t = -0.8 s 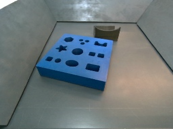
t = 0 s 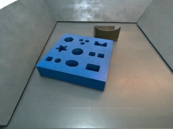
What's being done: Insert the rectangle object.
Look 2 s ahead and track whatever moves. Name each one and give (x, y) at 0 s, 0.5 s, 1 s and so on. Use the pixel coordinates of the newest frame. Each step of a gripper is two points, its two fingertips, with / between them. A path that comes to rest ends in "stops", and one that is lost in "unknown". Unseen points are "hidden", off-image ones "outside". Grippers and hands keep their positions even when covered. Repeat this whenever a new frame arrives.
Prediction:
light blue rectangular block: hidden hidden (87, 10) (92, 24) (95, 44)
gripper: outside outside outside (103, 25)/(88, 23) (104, 46)/(91, 44)

